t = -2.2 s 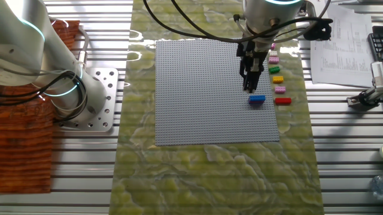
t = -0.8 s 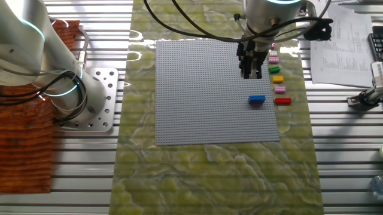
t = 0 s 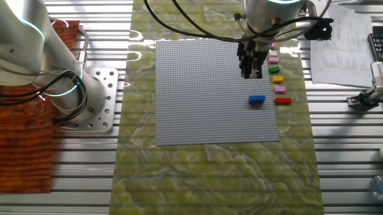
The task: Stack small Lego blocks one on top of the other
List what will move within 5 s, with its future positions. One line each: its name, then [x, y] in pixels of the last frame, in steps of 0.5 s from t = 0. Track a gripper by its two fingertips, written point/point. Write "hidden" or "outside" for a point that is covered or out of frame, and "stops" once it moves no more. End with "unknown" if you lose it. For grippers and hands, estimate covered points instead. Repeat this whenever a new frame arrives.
gripper: [245, 74]/[245, 74] [245, 74]/[245, 74] [246, 73]/[246, 73] [246, 74]/[246, 74] [247, 74]/[247, 74] [251, 78]/[251, 78] [263, 83]/[263, 83] [269, 86]/[269, 86] [270, 88]/[270, 88] stops

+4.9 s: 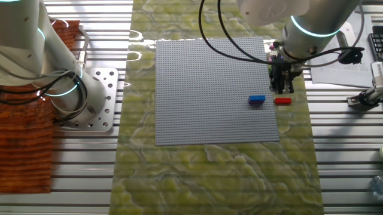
gripper: [273, 88]/[273, 88] [273, 86]/[274, 91] [277, 92]/[278, 97] [283, 91]/[285, 102] [286, 94]/[288, 105] [284, 95]/[286, 105] [284, 94]/[286, 105] [284, 97]/[285, 103] stops

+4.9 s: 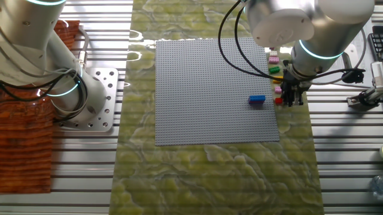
red Lego brick: [283, 101] [278, 98] [273, 95] [264, 96] [261, 97] stops
gripper: [284, 97]/[285, 103] [284, 98]/[285, 101] [285, 91]/[286, 95] [271, 91]/[272, 95] [262, 94]/[263, 98] [263, 93]/[263, 97] [263, 94]/[263, 98] [260, 95]/[260, 99] stops

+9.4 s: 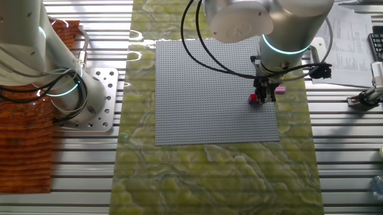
gripper: [260, 94]/[260, 98] [260, 94]/[261, 98] [260, 94]/[261, 98] [260, 95]/[261, 98] [260, 94]/[261, 98] [260, 94]/[261, 98] [259, 96]/[260, 102] [258, 90]/[260, 101] [257, 83]/[259, 94] [259, 89]/[260, 94] [261, 95]/[261, 95]

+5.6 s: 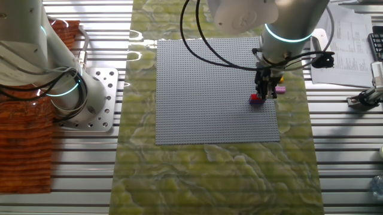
gripper: [261, 95]/[261, 95] [261, 96]/[261, 96] [262, 96]/[262, 96] [261, 96]/[261, 96] [262, 88]/[262, 88] [269, 91]/[269, 91] [268, 94]/[268, 94] [267, 94]/[267, 94] [267, 96]/[267, 96] [266, 95]/[266, 95] [261, 92]/[261, 92]

